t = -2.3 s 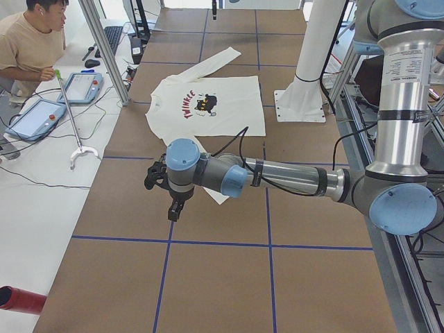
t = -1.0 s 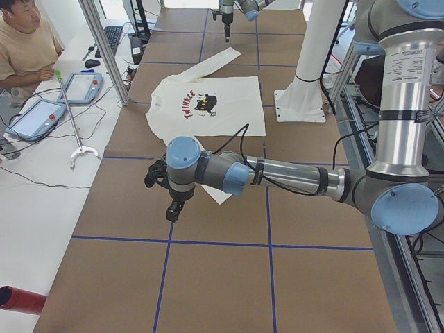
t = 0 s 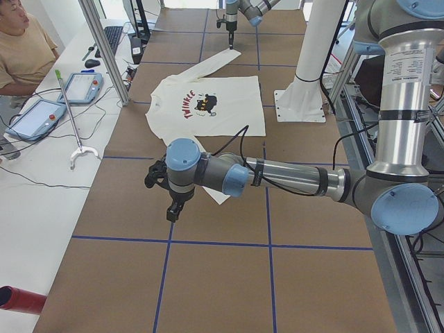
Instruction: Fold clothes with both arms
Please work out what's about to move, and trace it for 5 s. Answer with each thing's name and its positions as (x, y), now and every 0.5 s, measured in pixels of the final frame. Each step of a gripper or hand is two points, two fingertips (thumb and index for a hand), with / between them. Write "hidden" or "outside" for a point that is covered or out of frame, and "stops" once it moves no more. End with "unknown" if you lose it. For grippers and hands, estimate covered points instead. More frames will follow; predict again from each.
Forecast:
human hand on the left: outside outside outside (50, 60)/(54, 62) (48, 56)/(53, 61) (45, 53)/(52, 59) (38, 51)/(45, 56) (32, 49)/(38, 53) (25, 46)/(31, 50) stops
human hand on the right: outside outside outside outside outside (43, 51)/(48, 60) (38, 50)/(43, 58) (34, 48)/(38, 57) (30, 47)/(33, 55) stops
robot's left gripper: (176, 218)/(188, 196) (176, 218)/(188, 197) (175, 217)/(187, 195) (174, 214)/(186, 193) (173, 212)/(186, 191) (176, 207)/(188, 185) (197, 199)/(201, 180) (213, 205)/(215, 190) (218, 204)/(220, 191) (219, 201)/(219, 198) (220, 193)/(220, 193)
robot's right gripper: (231, 50)/(232, 47) (230, 50)/(230, 49) (220, 50)/(220, 50) (200, 63)/(200, 62) (204, 110)/(205, 110) (209, 125)/(211, 120) (207, 109)/(211, 105) (205, 96)/(209, 93) (206, 93)/(210, 91) stops

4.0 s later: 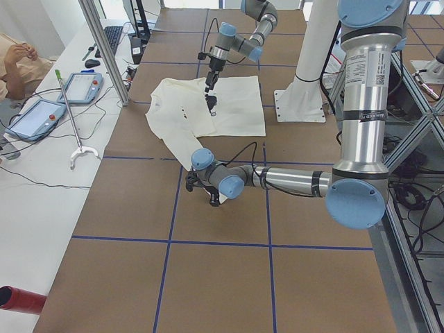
human hand on the left: (25, 46)/(31, 50) (25, 46)/(31, 49) (25, 46)/(32, 48) (25, 45)/(32, 47) (23, 44)/(29, 46) (23, 43)/(28, 44) (22, 43)/(26, 42) (20, 41)/(24, 41) (20, 42)/(25, 43) (21, 42)/(26, 44) (23, 44)/(29, 47)
human hand on the right: (30, 47)/(33, 56) (30, 47)/(34, 54) (30, 46)/(34, 53) (31, 46)/(34, 52) (28, 42)/(32, 49) (24, 38)/(26, 44) (20, 35)/(17, 39) (19, 34)/(14, 32) stops
robot's left gripper: (218, 204)/(220, 190) (219, 202)/(220, 197) (219, 195)/(219, 195) (217, 154)/(217, 154) (195, 98)/(195, 97) (203, 69)/(203, 69) (205, 73)/(204, 67) (201, 93)/(200, 79) (205, 104)/(204, 90) stops
robot's right gripper: (206, 93)/(210, 91) (206, 92)/(211, 90) (207, 91)/(211, 89) (209, 75)/(213, 74) (205, 45)/(207, 44) (205, 27)/(207, 27) (206, 27)/(208, 27) (216, 48)/(219, 46) (239, 74)/(243, 70) (253, 82)/(258, 77) (254, 80)/(258, 76)

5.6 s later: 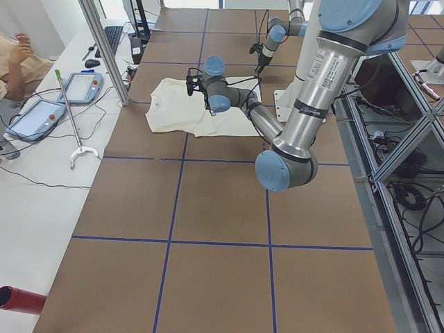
cream long-sleeved shirt: (205, 106) (206, 106) (206, 106) (207, 105) (208, 105) (209, 104) (214, 103) (206, 104) (199, 105) (195, 105) (191, 106)
robot's left gripper: (208, 104)/(206, 90) (236, 123)/(232, 110) (258, 136)/(252, 126) (265, 139)/(260, 131) (265, 137)/(263, 134) (269, 129)/(269, 128) (271, 120)/(271, 119) (244, 112)/(244, 111) (205, 120)/(205, 120) (181, 132)/(181, 132) (175, 131)/(175, 131)
robot's right gripper: (255, 77)/(256, 77) (256, 75)/(257, 74) (257, 74)/(257, 74) (257, 74)/(257, 74) (257, 74)/(257, 74) (261, 72)/(262, 71) (264, 66)/(264, 66) (241, 65)/(241, 65) (209, 66)/(209, 66) (190, 71)/(190, 71) (185, 76)/(185, 76)

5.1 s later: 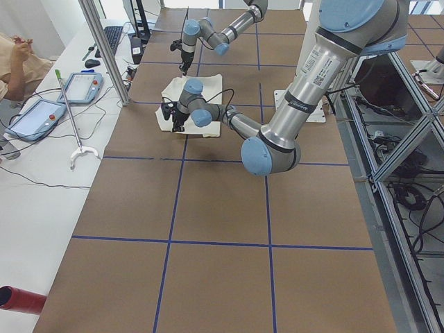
cream long-sleeved shirt: (190, 106) (189, 106) (188, 106) (188, 106) (188, 105) (188, 105) (188, 105) (188, 105) (203, 98) (233, 88) (244, 85)
human hand on the left: (25, 44)/(30, 42) (23, 44)/(27, 43) (22, 44)/(26, 42) (21, 44)/(24, 40) (20, 43)/(22, 39) (20, 44)/(22, 41) (20, 43)/(22, 40) (19, 42)/(22, 39) (18, 45)/(21, 44) stops
human hand on the right: (19, 40)/(15, 38) (17, 41)/(11, 39) (16, 41)/(10, 38) (15, 40)/(9, 37) (14, 40)/(8, 36) (13, 39)/(7, 37) (13, 39)/(6, 37) (12, 39)/(5, 37) (10, 41)/(3, 38) (9, 40)/(2, 38) (12, 38)/(6, 33)
robot's left gripper: (174, 131)/(174, 131) (172, 133)/(172, 132) (172, 134)/(171, 128) (173, 129)/(171, 121) (174, 125)/(171, 115) (174, 125)/(172, 116) (174, 125)/(172, 116) (174, 125)/(172, 116) (174, 124)/(172, 115) (185, 116)/(183, 107) (207, 104)/(202, 93)
robot's right gripper: (185, 76)/(185, 76) (183, 75)/(183, 75) (181, 73)/(182, 72) (187, 67)/(189, 66) (204, 68)/(209, 65) (211, 76)/(217, 74) (213, 78)/(219, 76) (215, 77)/(218, 76) (225, 70)/(226, 70) (268, 62)/(268, 62) (282, 67)/(284, 64)

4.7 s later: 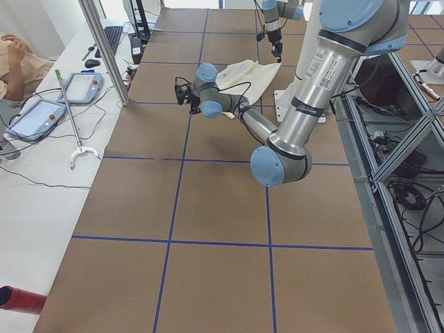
cream long-sleeved shirt: (243, 85) (244, 85) (245, 85) (244, 85) (244, 85) (242, 86) (226, 94) (209, 102) (202, 105) stops
human hand on the right: (9, 40)/(1, 37) (13, 37)/(8, 31) (16, 34)/(14, 26) (14, 35)/(11, 28) (12, 36)/(7, 31) (10, 37)/(3, 33) stops
robot's left gripper: (191, 112)/(189, 103) (216, 104)/(211, 94) (238, 113)/(232, 104) (241, 116)/(234, 108) (238, 115)/(235, 111) (230, 113)/(230, 113) (196, 114)/(196, 114) (161, 110)/(160, 110) (172, 108)/(169, 101) (178, 110)/(176, 103) (178, 111)/(175, 104)
robot's right gripper: (280, 63)/(280, 63) (274, 66)/(277, 63) (254, 59)/(260, 56) (247, 60)/(254, 58) (246, 60)/(254, 58) (245, 61)/(253, 58) (243, 61)/(251, 59) (243, 63)/(250, 61) (239, 77)/(246, 74) (241, 95)/(244, 87) (241, 99)/(241, 89)

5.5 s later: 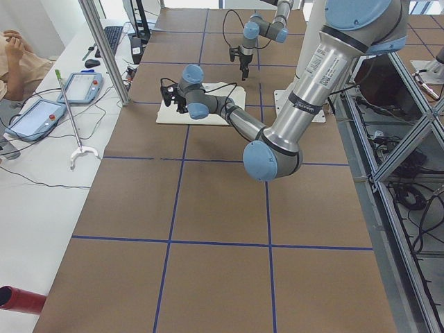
human hand on the right: (9, 37)/(3, 33) (9, 37)/(3, 33) (9, 37)/(3, 33) (9, 37)/(3, 33) (9, 37)/(3, 33) (11, 35)/(6, 31) (12, 33)/(10, 29) (15, 38)/(13, 33) (17, 43)/(17, 38) (19, 46)/(19, 40) (20, 46)/(19, 41)
robot's left gripper: (178, 111)/(175, 104) (178, 110)/(176, 103) (178, 111)/(176, 104) (178, 112)/(176, 105) (178, 111)/(176, 104) (178, 112)/(176, 105) (185, 107)/(183, 100) (218, 112)/(214, 105) (244, 121)/(240, 115) (250, 125)/(246, 120) (248, 121)/(248, 120)
robot's right gripper: (242, 83)/(241, 73) (241, 83)/(241, 74) (238, 90)/(246, 85) (239, 93)/(247, 89) (240, 94)/(247, 91) (242, 93)/(243, 92) (241, 89)/(242, 89) (244, 85)/(244, 84) stops

